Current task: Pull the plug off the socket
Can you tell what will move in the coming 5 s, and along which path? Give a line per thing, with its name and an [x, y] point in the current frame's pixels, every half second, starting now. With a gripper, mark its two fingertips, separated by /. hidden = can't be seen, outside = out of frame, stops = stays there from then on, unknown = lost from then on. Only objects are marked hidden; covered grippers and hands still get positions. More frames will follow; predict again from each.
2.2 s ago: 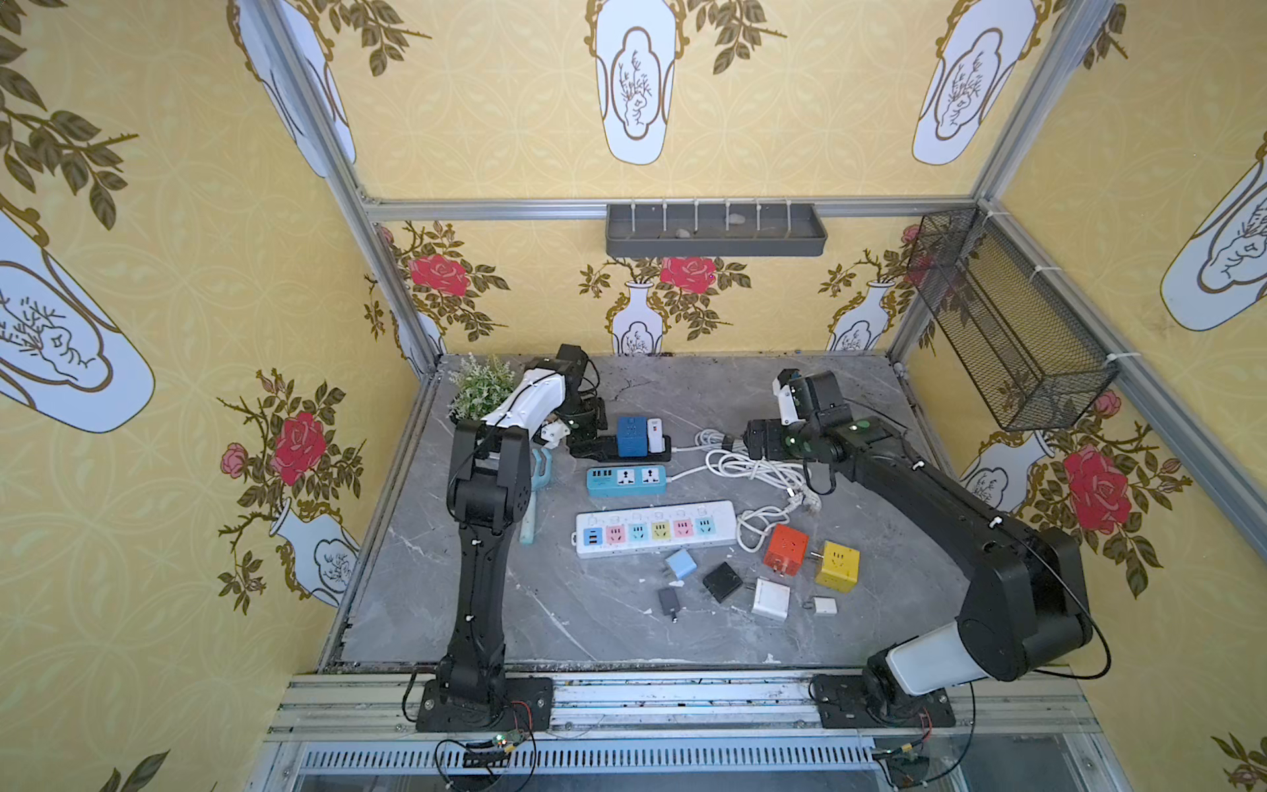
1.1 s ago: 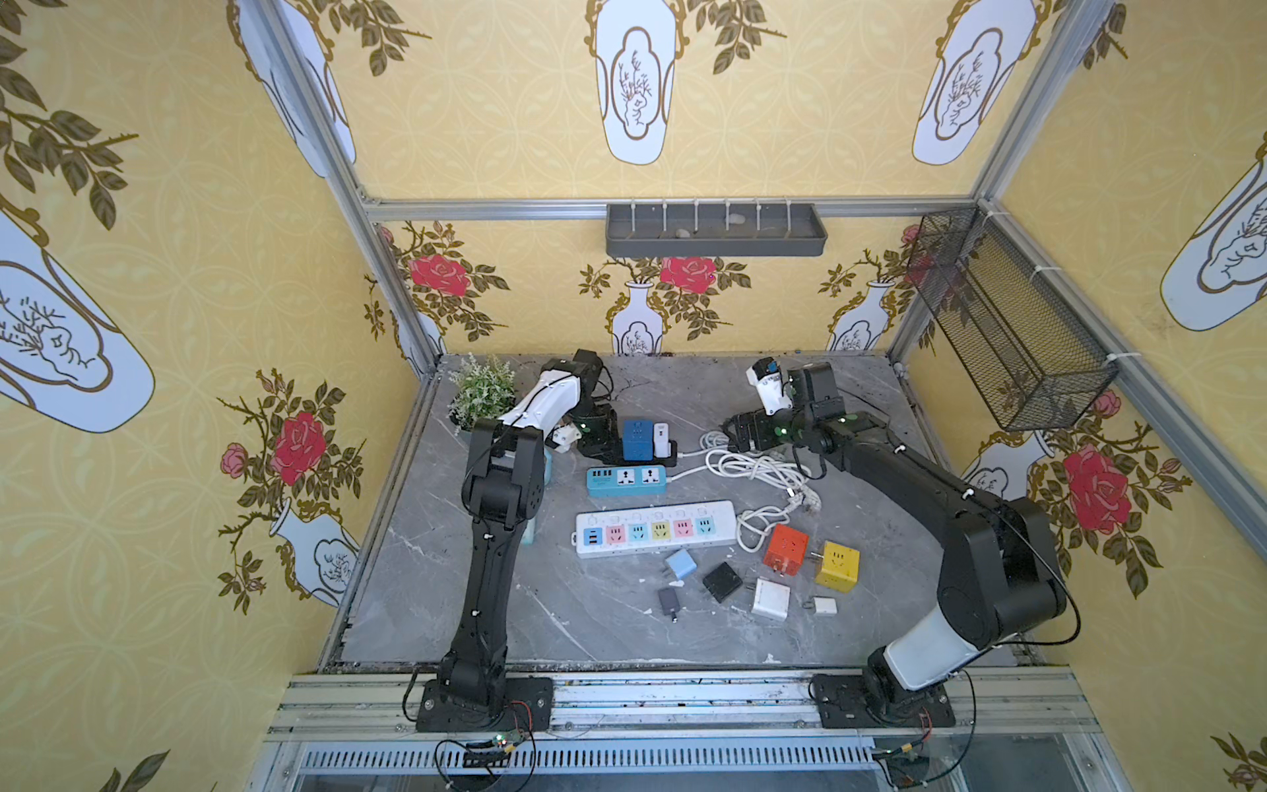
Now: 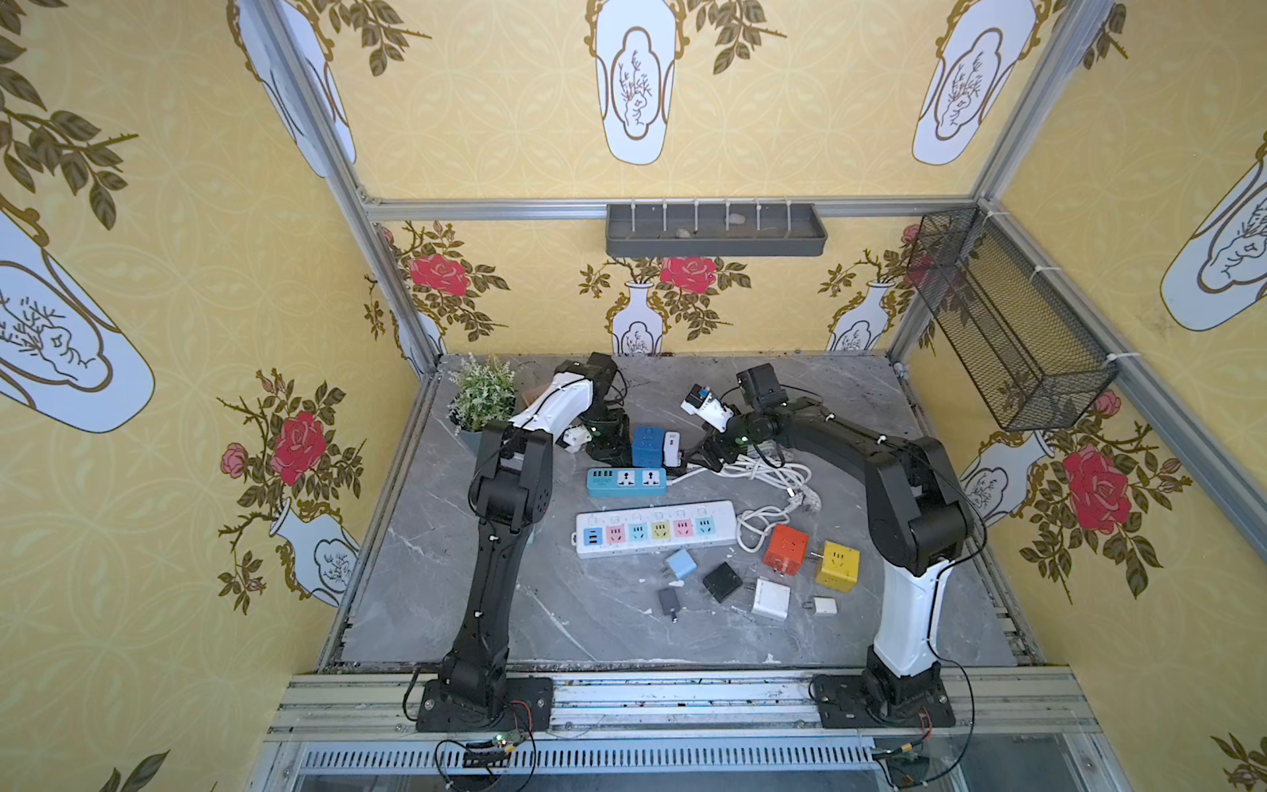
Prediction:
white plug adapter: [671, 447] [675, 447] [675, 447] [677, 445] [683, 438] [710, 446] [754, 477] [815, 507] [854, 527] [863, 534] [863, 533]
robot's right gripper: [687, 458]/[704, 429] [673, 465]/[686, 434] [667, 462]/[676, 439] [669, 464]/[676, 445] [670, 456]/[678, 437] [701, 459]/[714, 444] [736, 470]/[758, 467] [803, 499]/[828, 510] [850, 519]/[872, 538] [849, 521]/[875, 551] [849, 511]/[882, 549]

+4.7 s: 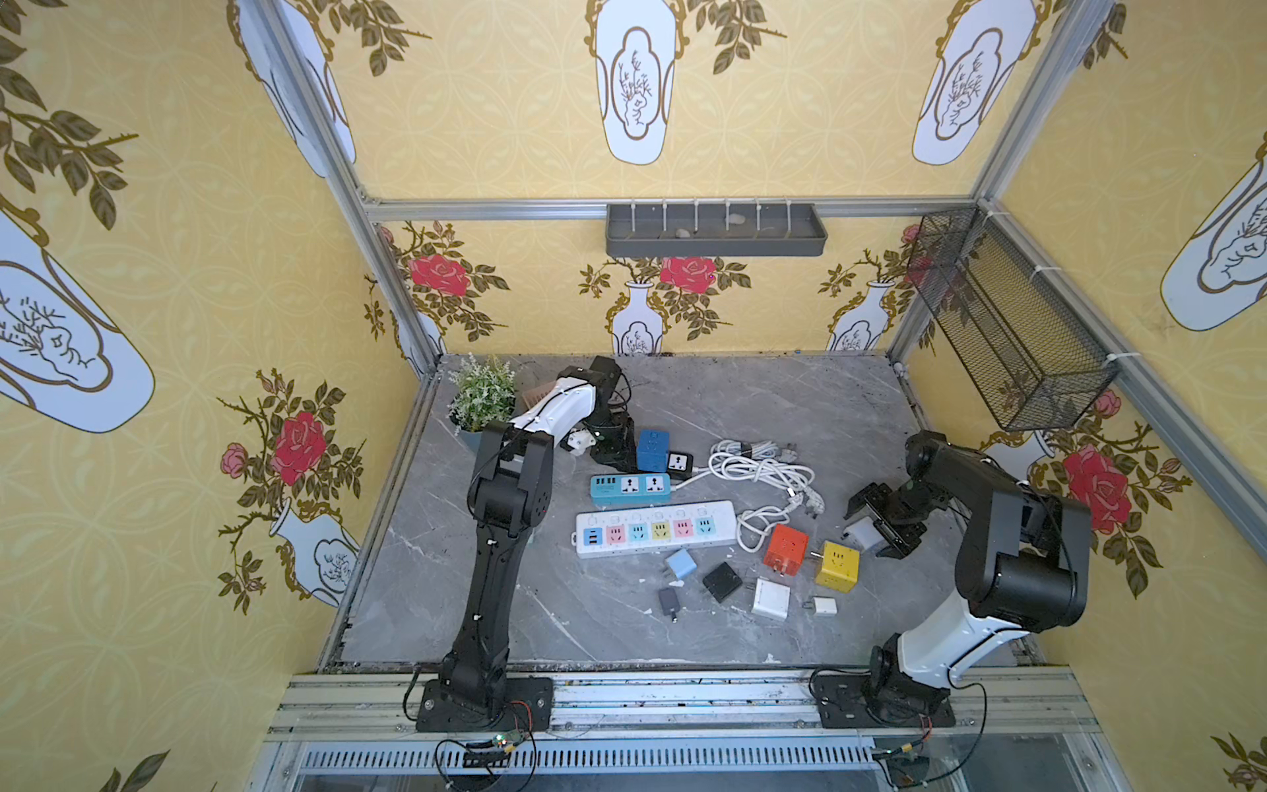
blue cube adapter: [653, 449] [653, 449] [653, 449] [653, 449] [653, 449] [653, 448] [651, 441] [671, 425] [720, 405] [795, 438] [856, 479]
robot's right gripper: [848, 519]/[877, 554] [848, 496]/[883, 534] [746, 433]/[790, 438] [675, 451]/[696, 421] [658, 462]/[671, 430] [644, 466]/[653, 436] [645, 463]/[650, 442] [648, 449]/[654, 427] [699, 410]/[718, 399] [784, 443]/[810, 454] [844, 473]/[865, 498]

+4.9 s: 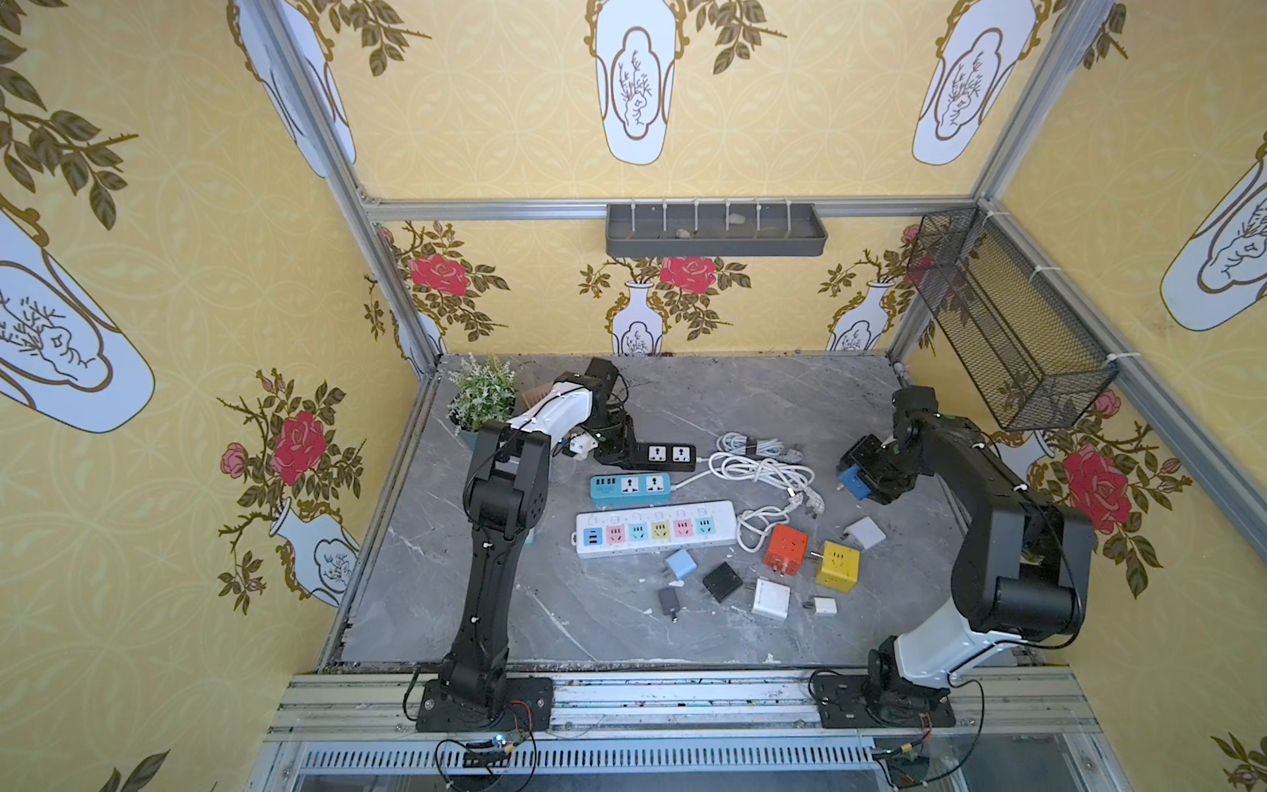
robot's left gripper: [633, 465]/[634, 445] [633, 465]/[634, 444] [634, 466]/[635, 440] [636, 458]/[638, 422] [613, 454]/[624, 405] [518, 460]/[555, 417] [454, 494]/[506, 473] [449, 455]/[502, 445] [450, 489]/[503, 479] stops
robot's right gripper: [840, 468]/[863, 492] [842, 478]/[858, 506] [840, 481]/[851, 512] [846, 471]/[861, 518] [865, 466]/[900, 511] [918, 463]/[970, 501] [878, 485]/[929, 509] [861, 479]/[910, 498] stops

